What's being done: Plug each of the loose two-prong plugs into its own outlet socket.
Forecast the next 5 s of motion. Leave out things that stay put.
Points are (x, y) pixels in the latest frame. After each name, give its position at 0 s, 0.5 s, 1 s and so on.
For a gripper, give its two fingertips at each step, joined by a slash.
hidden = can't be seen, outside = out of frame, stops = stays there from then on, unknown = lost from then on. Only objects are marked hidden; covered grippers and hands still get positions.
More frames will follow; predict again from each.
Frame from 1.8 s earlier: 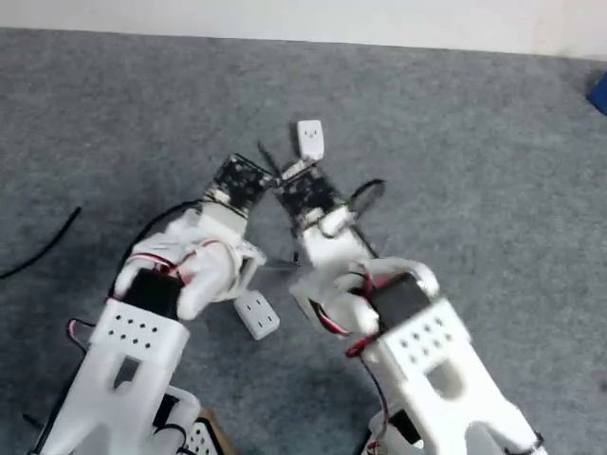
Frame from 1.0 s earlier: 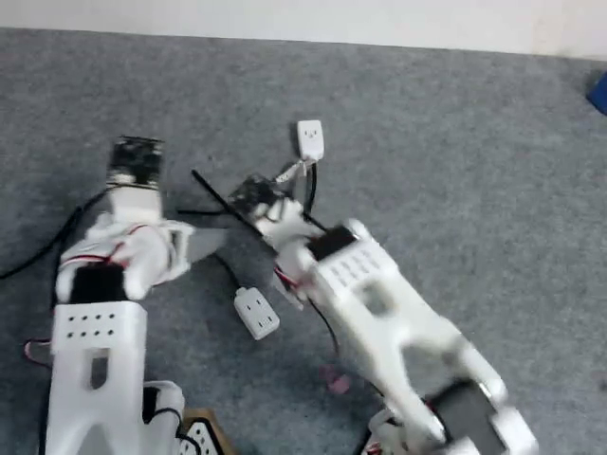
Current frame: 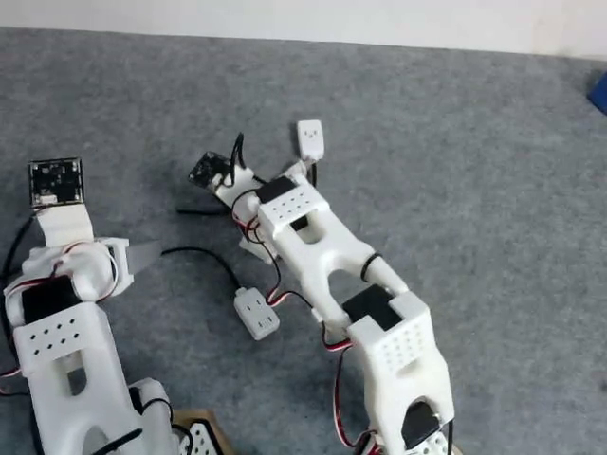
white two-prong plug with black cord: hidden hidden hidden (298, 189) (311, 195) hidden hidden hidden (273, 282) (279, 280) (281, 281)
left gripper: (165, 244)/(101, 268) (196, 244)/(129, 260) (257, 265)/(190, 262) (305, 281)/(239, 263) (303, 279)/(238, 263) (287, 276)/(220, 265) (262, 272)/(192, 268) (239, 266)/(167, 269) (226, 254)/(156, 258) (221, 236)/(150, 250) (218, 228)/(148, 246)
right gripper: (265, 244)/(275, 233) (287, 235)/(299, 227) (291, 244)/(303, 238) (293, 251)/(308, 246) (295, 255)/(309, 251) (288, 269)/(302, 266) (274, 292)/(287, 287) (263, 312)/(277, 305) (267, 318)/(281, 310) (272, 314)/(285, 307) (274, 314)/(287, 306)

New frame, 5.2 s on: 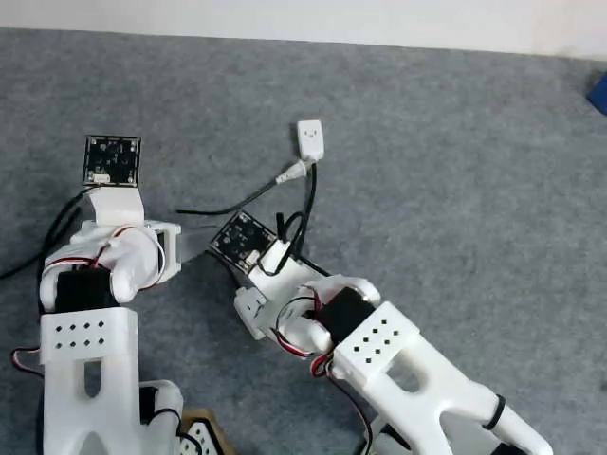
white two-prong plug with black cord: (281, 282) (280, 286) (277, 289) (270, 283) (264, 273) (263, 274) (254, 281) hidden hidden hidden hidden
right gripper: (274, 315)/(287, 307) (273, 319)/(286, 312) (272, 322)/(285, 315) (270, 319)/(283, 311) (267, 313)/(281, 306) (265, 312)/(278, 303) (251, 312)/(267, 299) (269, 315)/(286, 300) (270, 319)/(288, 304) (268, 327)/(287, 309) (267, 334)/(287, 311)

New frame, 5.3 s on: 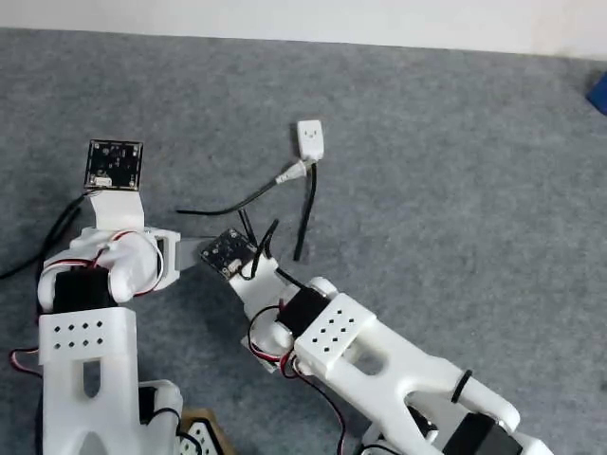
white two-prong plug with black cord: (270, 276) (270, 276) (270, 276) (270, 276) (270, 276) (260, 280) (259, 283) (261, 284) (263, 282) (274, 280) (320, 272)
left gripper: (218, 240)/(149, 253) (218, 240)/(149, 253) (220, 242)/(151, 254) (229, 252)/(159, 258) (230, 254)/(160, 259) (230, 254)/(160, 259) (230, 254)/(160, 259) (230, 254)/(160, 259) (230, 255)/(160, 259) (230, 256)/(161, 260) (231, 258)/(164, 263)
right gripper: (266, 338)/(286, 313) (268, 335)/(289, 309) (269, 338)/(289, 313) (270, 334)/(289, 311) (271, 330)/(289, 311) (271, 327)/(285, 313) (272, 329)/(285, 316) (272, 330)/(286, 318) (270, 329)/(284, 316) (275, 340)/(288, 313) (294, 338)/(308, 303)

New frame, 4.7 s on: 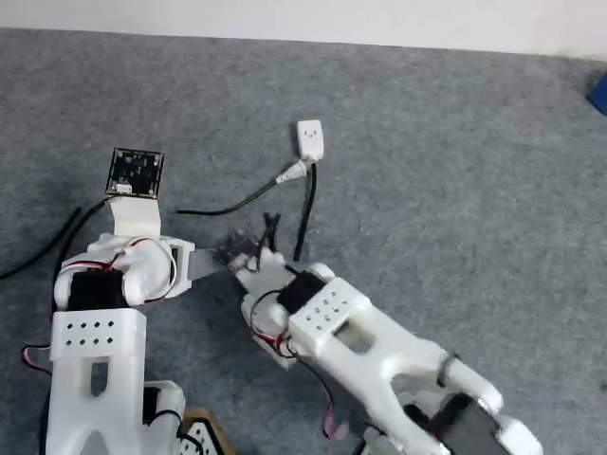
white two-prong plug with black cord: (281, 280) (346, 267) (346, 267) (346, 267) (346, 267) (349, 259) (348, 261) (346, 266) stops
white outlet socket with black cord: (238, 288) (254, 277) (255, 278) (256, 279) (256, 279) (257, 272) (255, 272) stops
left gripper: (230, 256)/(161, 262) (231, 259)/(165, 264) (230, 301)/(202, 273) (229, 343)/(239, 282) (248, 334)/(257, 286) (260, 322)/(266, 283) (265, 304)/(261, 299) (272, 290)/(259, 306) (276, 283)/(263, 301) (277, 283)/(264, 301) (282, 273)/(264, 299)
right gripper: (279, 347)/(290, 311) (303, 332)/(321, 298) (327, 319)/(352, 297) (351, 307)/(383, 296) (355, 304)/(389, 294) (358, 304)/(392, 295) (357, 305)/(391, 296) (372, 297)/(404, 291) (387, 287)/(417, 286) stops

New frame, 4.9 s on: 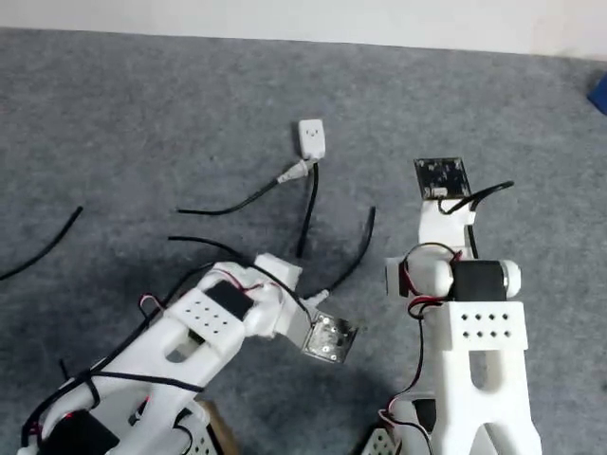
white two-prong plug with black cord: (255, 192) (255, 192) (255, 192) (255, 192) (255, 192) (255, 192) (255, 192) (255, 192) (251, 197) (246, 204) (248, 225)
white outlet socket with black cord: (312, 173) (312, 173) (312, 173) (312, 173) (312, 173) (312, 173) (312, 173) (312, 173) hidden hidden (188, 315)
left gripper: (279, 284)/(266, 303) (294, 229)/(258, 280) outside outside outside outside outside (314, 150)/(296, 147) (310, 169)/(296, 161) (305, 193)/(296, 178) (249, 278)/(247, 253)

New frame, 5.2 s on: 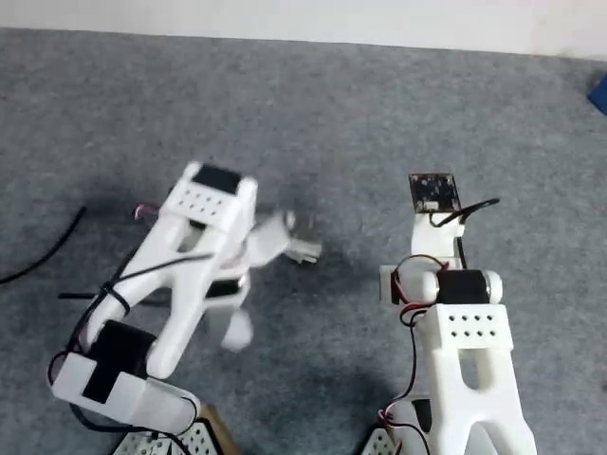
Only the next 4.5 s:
white outlet socket with black cord: (188, 315) (199, 311) (208, 304) (216, 298) (214, 320) (212, 314) (211, 307) (209, 300) stops
left gripper: (218, 337)/(220, 307) (226, 341)/(230, 311) (229, 327)/(232, 298) (231, 313)/(234, 284) (227, 340)/(226, 280) (235, 323)/(228, 269) (242, 306)/(231, 259) (250, 288)/(233, 248) (236, 256)/(220, 229) (216, 227)/(200, 214)
right gripper: (381, 292)/(411, 290) (381, 292)/(411, 290) (381, 292)/(411, 290) (381, 292)/(411, 290) (381, 292)/(411, 290) (381, 292)/(411, 290) (381, 292)/(411, 290) (381, 292)/(411, 290) (341, 270)/(369, 261) (293, 256)/(317, 239)

